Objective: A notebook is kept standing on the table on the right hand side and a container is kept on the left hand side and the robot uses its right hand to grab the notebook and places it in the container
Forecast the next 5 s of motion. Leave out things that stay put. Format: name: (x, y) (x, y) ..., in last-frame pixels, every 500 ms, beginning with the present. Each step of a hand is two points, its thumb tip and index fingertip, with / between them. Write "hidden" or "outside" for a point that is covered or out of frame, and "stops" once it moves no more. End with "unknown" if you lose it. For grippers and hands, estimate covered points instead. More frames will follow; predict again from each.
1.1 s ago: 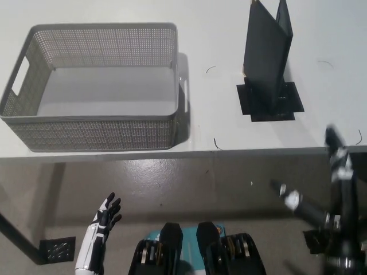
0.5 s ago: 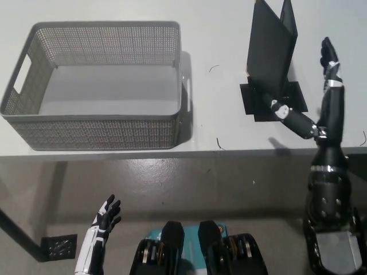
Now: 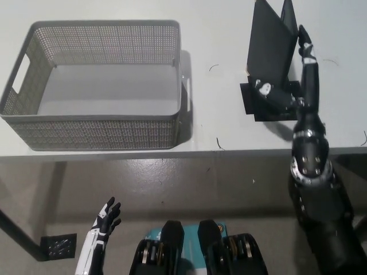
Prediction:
black notebook: (272, 48) (277, 56) (289, 71) (282, 32) (232, 2) (104, 25) (116, 50) (129, 57) (146, 74) (159, 87) (155, 88)
left robot hand: (120, 220)/(114, 197) (120, 220)/(114, 198) (120, 222)/(113, 199) (120, 222)/(113, 199) (119, 223)/(113, 200) (119, 222)/(112, 199) (122, 222)/(116, 200) (125, 222)/(121, 200) stops
right robot hand: (251, 80)/(301, 26) (266, 57)/(306, 27) (299, 61)/(318, 58) (300, 23)/(311, 22) (259, 0)/(268, 0) (128, 10)/(144, 7) (120, 21)/(148, 14) (144, 0)/(171, 0) (177, 0)/(211, 0) (238, 19)/(285, 13) (279, 151)/(325, 109)

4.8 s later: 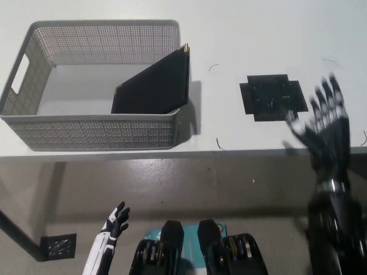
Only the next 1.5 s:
left robot hand: (128, 225)/(124, 202) (128, 221)/(123, 198) (128, 218)/(122, 196) (128, 217)/(122, 194)
right robot hand: (288, 113)/(332, 75) (262, 226)/(310, 176) (257, 236)/(295, 187) (253, 242)/(286, 194)

